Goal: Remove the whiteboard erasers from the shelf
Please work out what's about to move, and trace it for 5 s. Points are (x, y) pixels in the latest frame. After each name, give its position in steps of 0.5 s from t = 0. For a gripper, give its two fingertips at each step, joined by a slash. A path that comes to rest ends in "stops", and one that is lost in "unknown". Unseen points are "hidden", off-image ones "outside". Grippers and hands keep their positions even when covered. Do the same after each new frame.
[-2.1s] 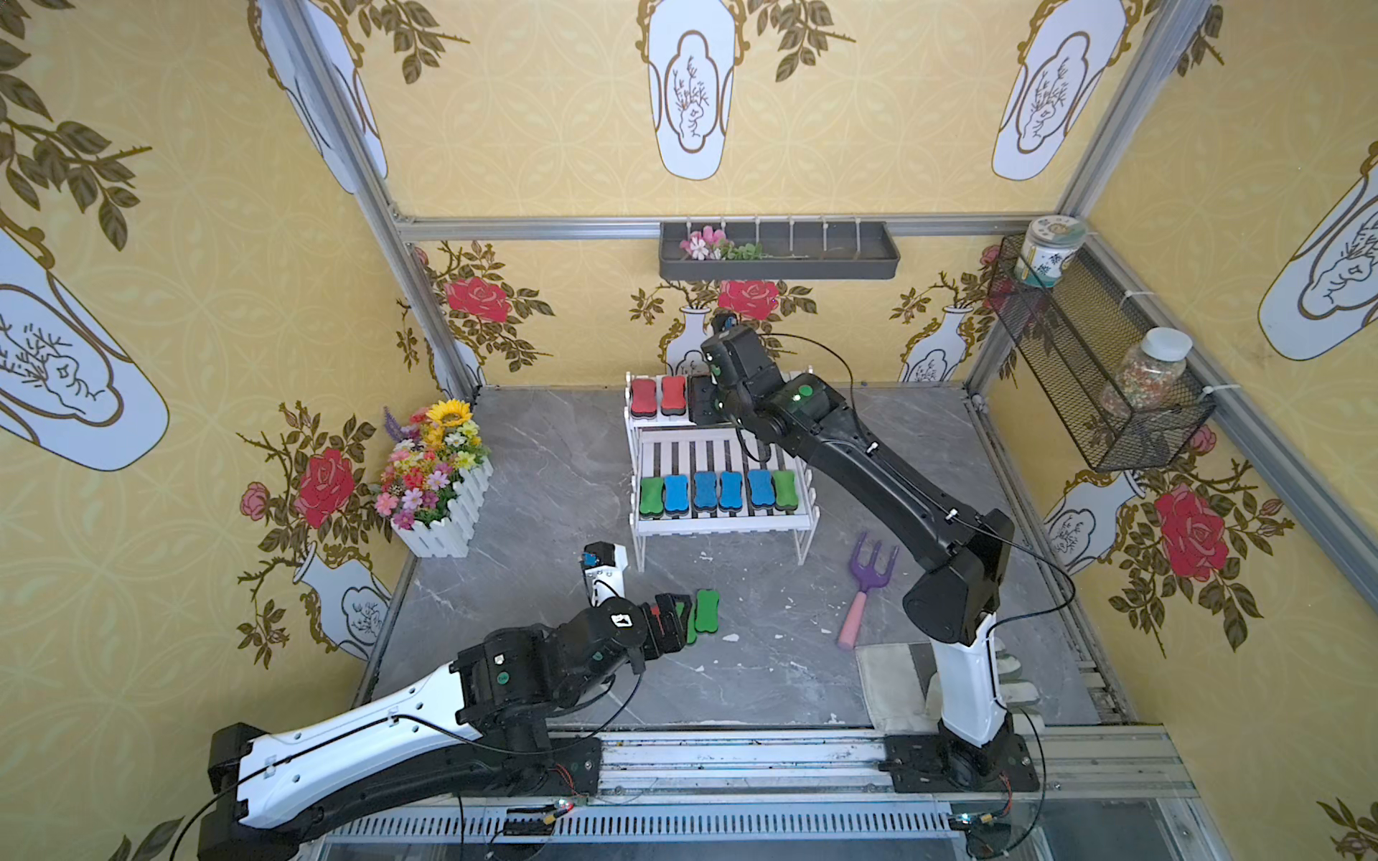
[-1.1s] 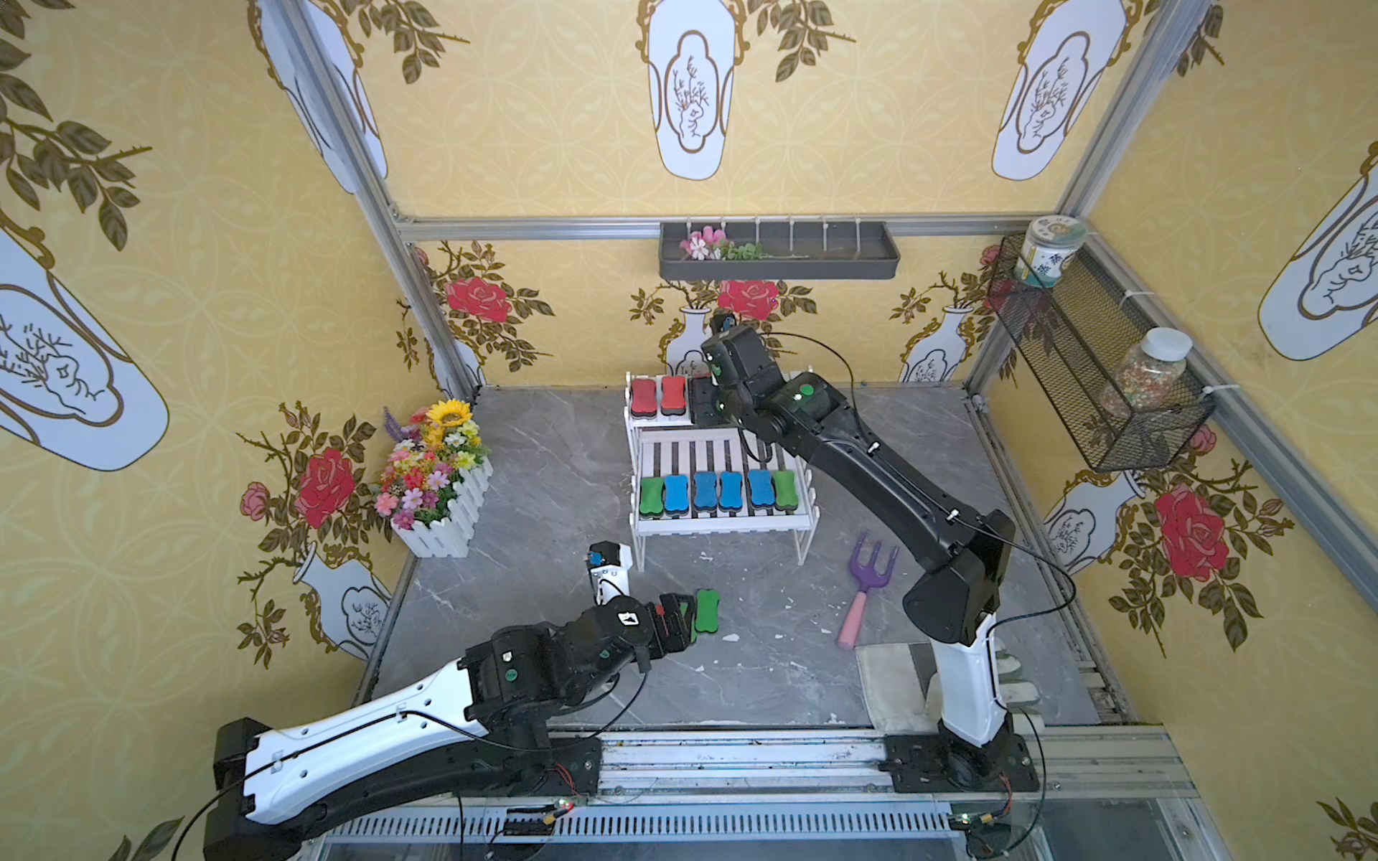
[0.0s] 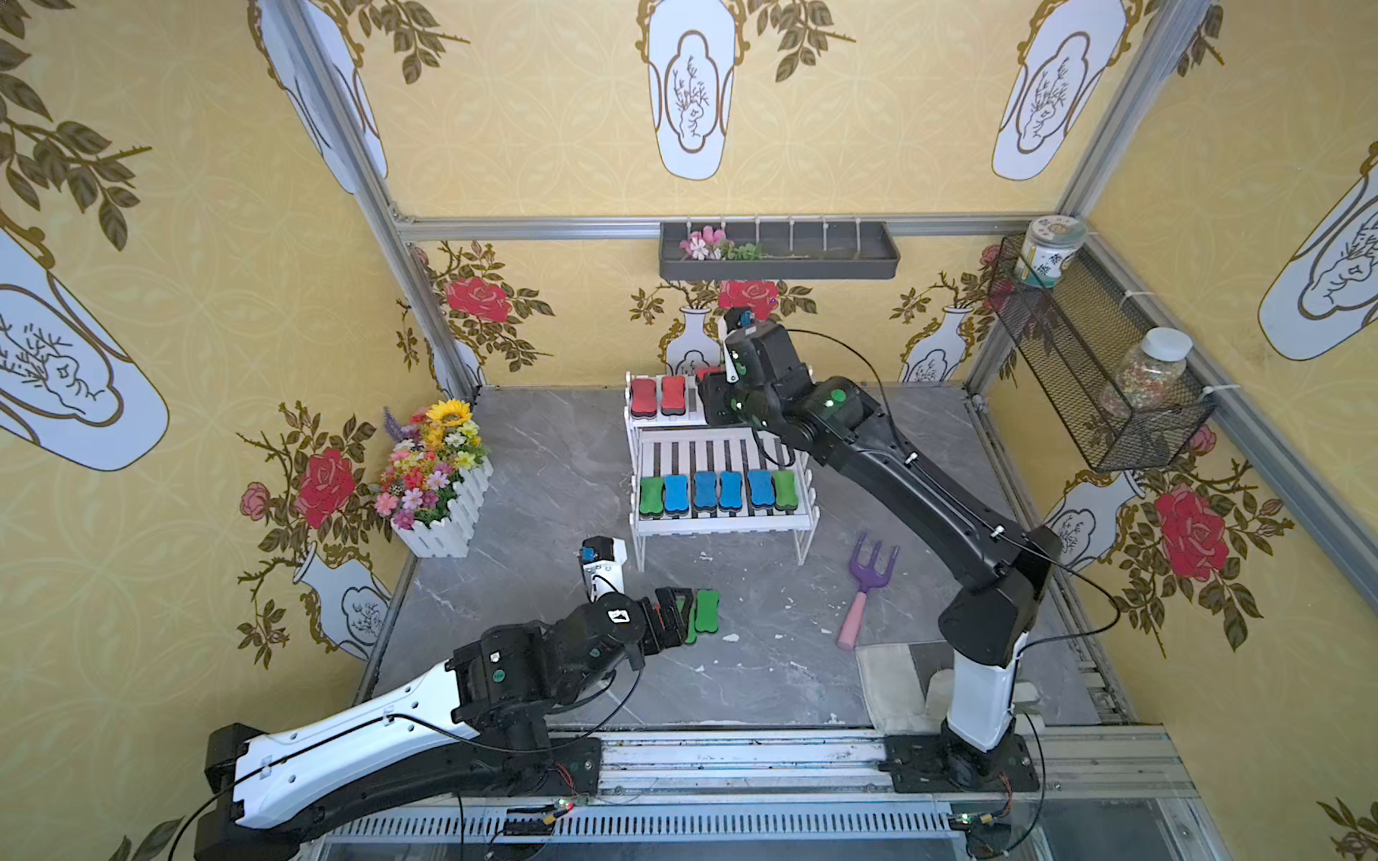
red eraser: (710, 383) (733, 512) (742, 600) (735, 616) stops
robot's left gripper: (637, 604)/(691, 594) (619, 597)/(672, 581) (608, 588)/(663, 570) (607, 590)/(662, 572) (608, 590)/(663, 572) (615, 579)/(672, 563) (641, 424)/(696, 412) (649, 382)/(691, 378) (653, 386)/(687, 384) stops
robot's right gripper: (699, 388)/(724, 385) (726, 525)/(750, 516) (743, 628)/(767, 619) (728, 616)/(751, 611) (719, 622)/(745, 617) (721, 609)/(753, 604) (739, 601)/(772, 597) (760, 609)/(792, 606) (773, 609)/(805, 607) stops

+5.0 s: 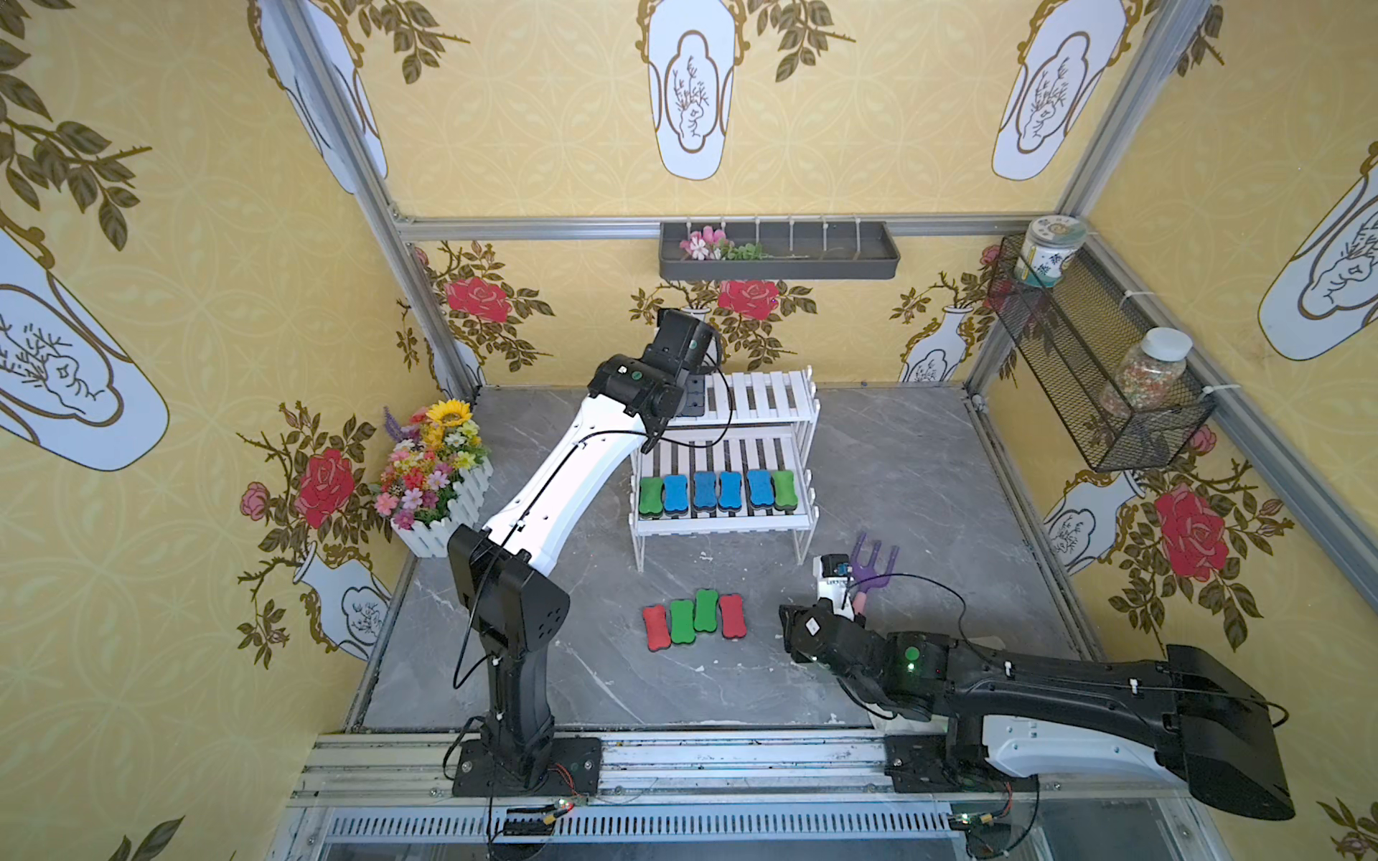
robot's left gripper: (658, 389)/(684, 390) (674, 380)/(698, 378) (704, 529)/(727, 530) (748, 597)/(768, 596) (760, 603)/(778, 600) (755, 606)/(778, 601) (761, 597)/(800, 590) (727, 572)/(786, 562) (619, 552)/(673, 529) (591, 585)/(644, 560) (586, 597)/(638, 573)
robot's right gripper: (780, 609)/(812, 609) (794, 589)/(826, 592) (839, 565)/(873, 575) (864, 545)/(899, 557) (887, 532)/(922, 545) (892, 529)/(928, 543) (891, 527)/(929, 542) (862, 533)/(901, 545) (754, 476)/(795, 477) (680, 416)/(721, 412) (632, 391)/(675, 385)

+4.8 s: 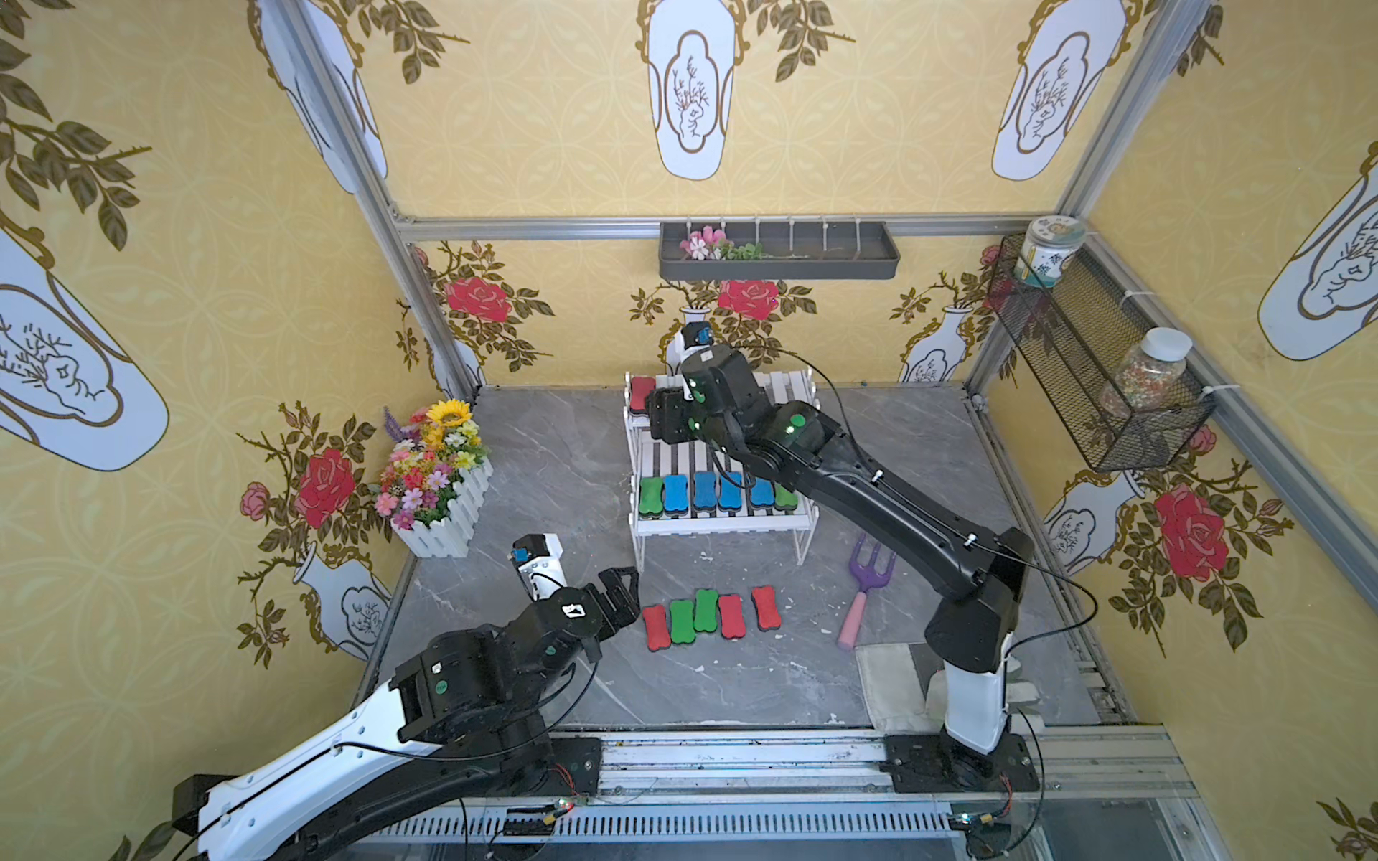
red eraser: (642, 396) (642, 396) (642, 396) (645, 393) (651, 390) (652, 390) (665, 406) (681, 427) (698, 448) (764, 565) (804, 613)
robot's right gripper: (645, 399)/(689, 393) (631, 391)/(673, 384) (625, 394)/(664, 387) (630, 397)/(662, 390) (644, 396)/(672, 391) (640, 393)/(677, 386) (644, 394)/(670, 389) (647, 389)/(670, 384) (691, 459)/(713, 452) (755, 600)/(776, 591) (804, 614)/(826, 614)

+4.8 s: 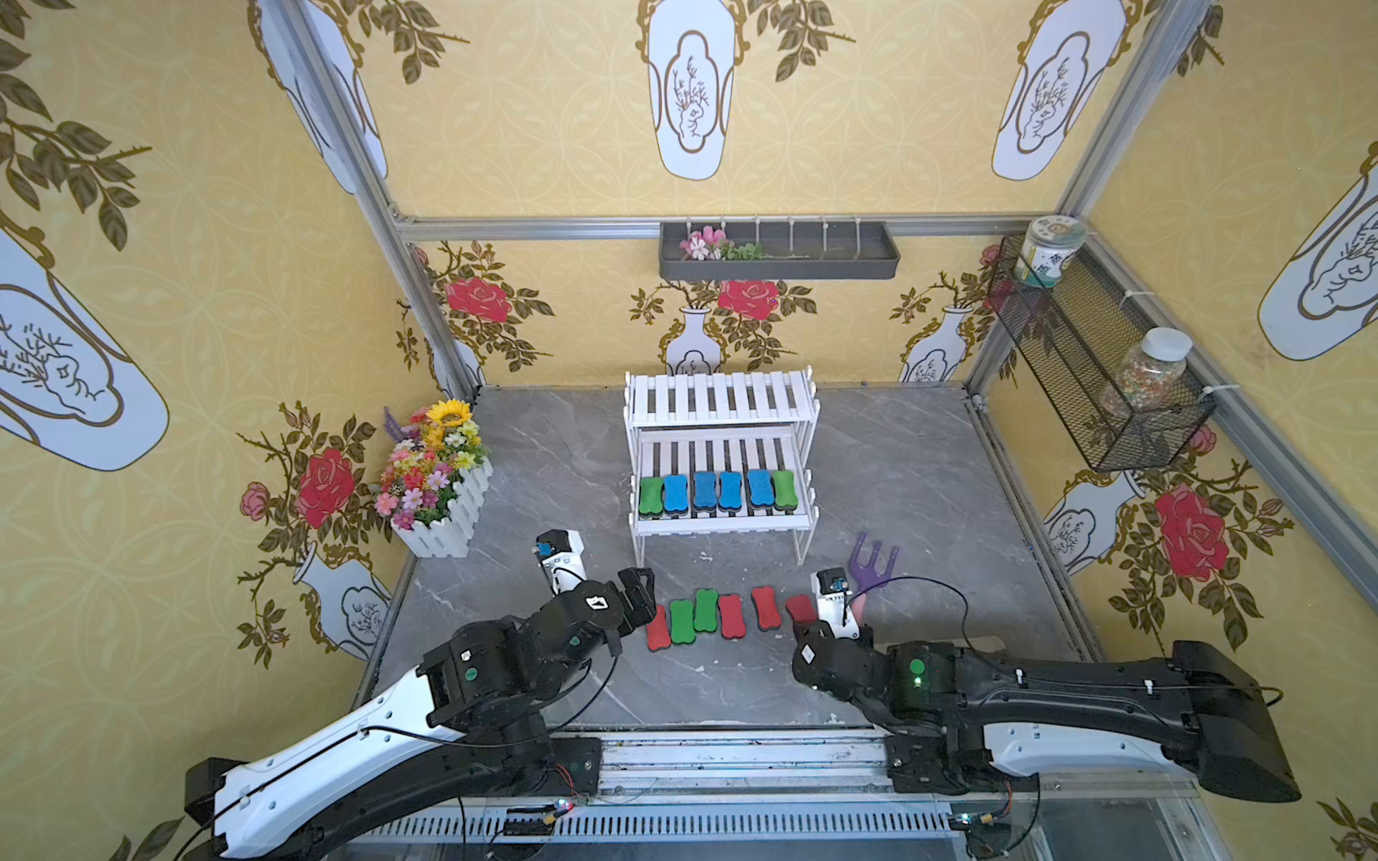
robot's left gripper: (598, 596)/(652, 574) (602, 594)/(656, 573) (606, 594)/(660, 573) (628, 590)/(684, 573) (638, 590)/(692, 574) (644, 604)/(698, 592) (638, 602)/(690, 590) stops
robot's right gripper: (795, 626)/(817, 622) (795, 613)/(816, 613) (783, 613)/(815, 614) (788, 588)/(825, 590) (769, 532)/(805, 533) (741, 486)/(772, 486) (753, 484)/(780, 483) (769, 482)/(793, 482) (772, 486)/(796, 486) (773, 488)/(793, 488) (779, 475)/(797, 476)

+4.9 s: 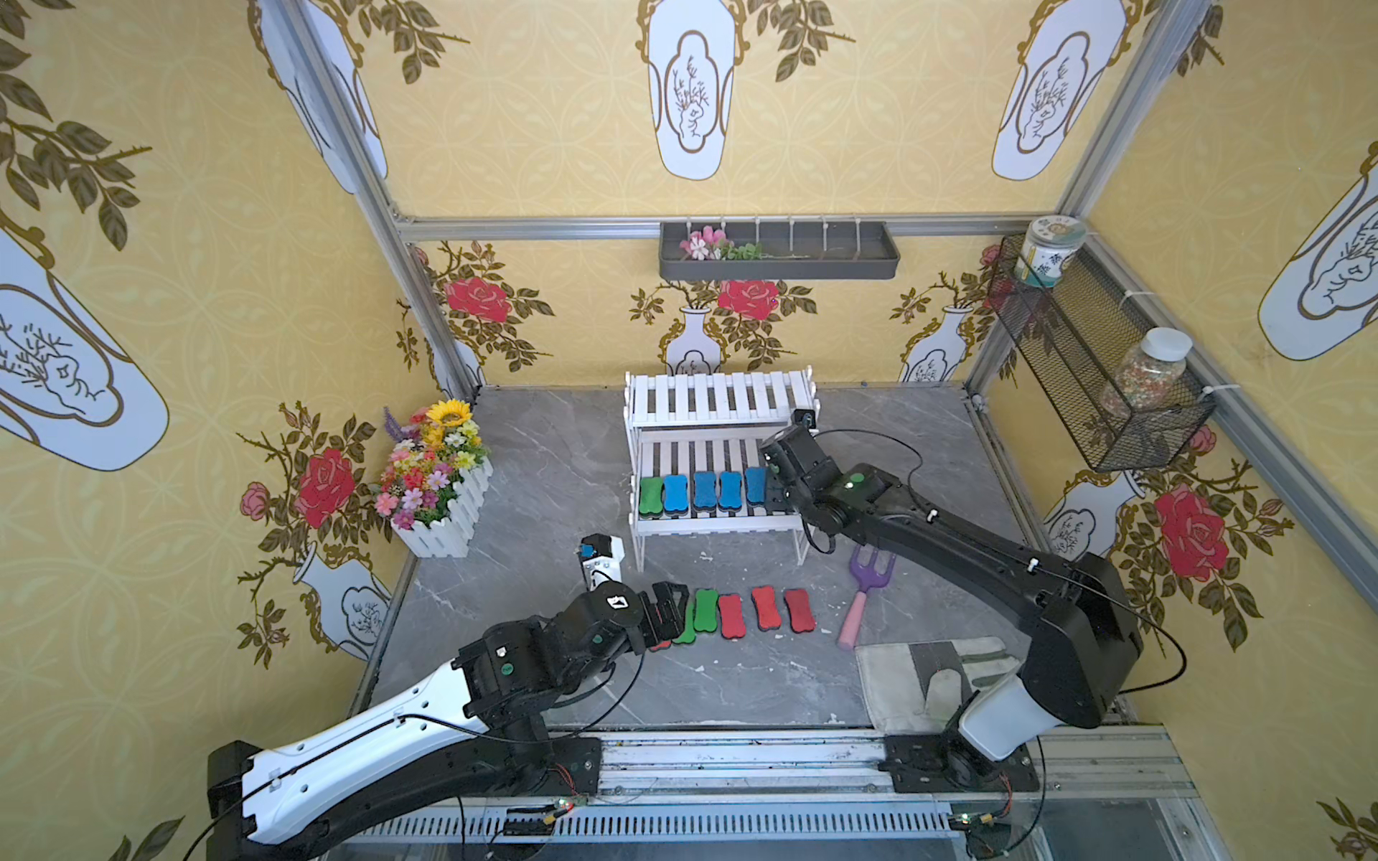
robot's left gripper: (634, 604)/(687, 591) (633, 602)/(686, 589) (635, 594)/(688, 582) (634, 596)/(688, 584) (636, 597)/(690, 584) (690, 560)/(744, 552) (737, 516)/(778, 515) (743, 491)/(777, 490) (748, 488)/(779, 489) stops
robot's right gripper: (776, 478)/(795, 478) (777, 564)/(795, 562) (797, 663)/(815, 662) (801, 663)/(819, 663) (790, 659)/(820, 660) (818, 624)/(853, 626) (837, 634)/(870, 636) (844, 638)/(877, 640) stops

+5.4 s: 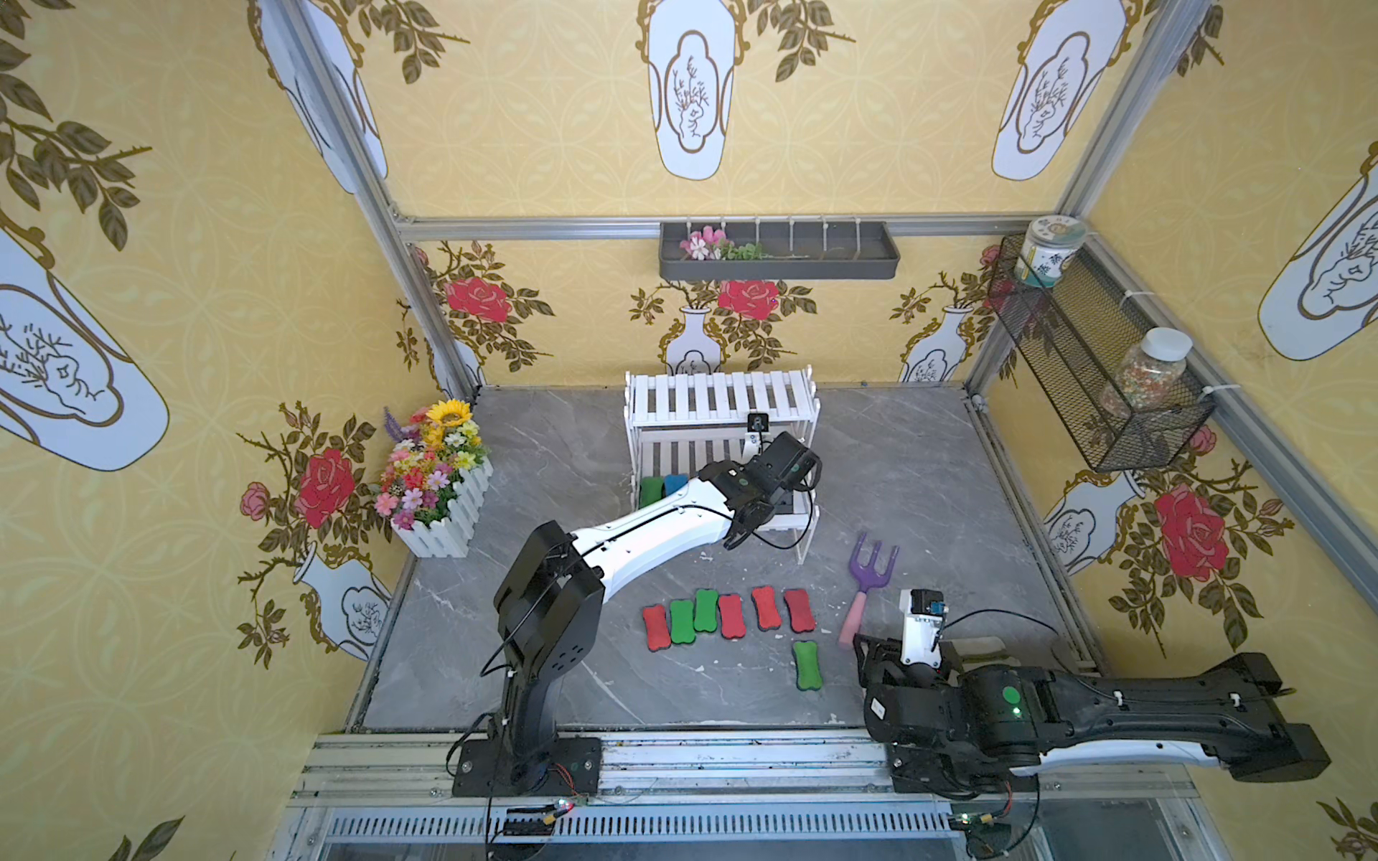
robot's left gripper: (746, 481)/(776, 482) (744, 481)/(774, 482) (745, 478)/(771, 479) (746, 546)/(773, 546) (753, 640)/(778, 639) (767, 661)/(791, 661) (763, 659)/(785, 659) (761, 658)/(792, 657) (742, 632)/(792, 627) (670, 606)/(728, 589) (632, 616)/(688, 598)
robot's right gripper: (855, 640)/(886, 643) (855, 638)/(887, 642) (855, 639)/(887, 642) (856, 630)/(888, 635) (868, 578)/(903, 586) (922, 559)/(954, 571) (928, 553)/(960, 565) (929, 553)/(961, 566) (900, 561)/(937, 572) (791, 540)/(827, 543) (720, 495)/(755, 493)

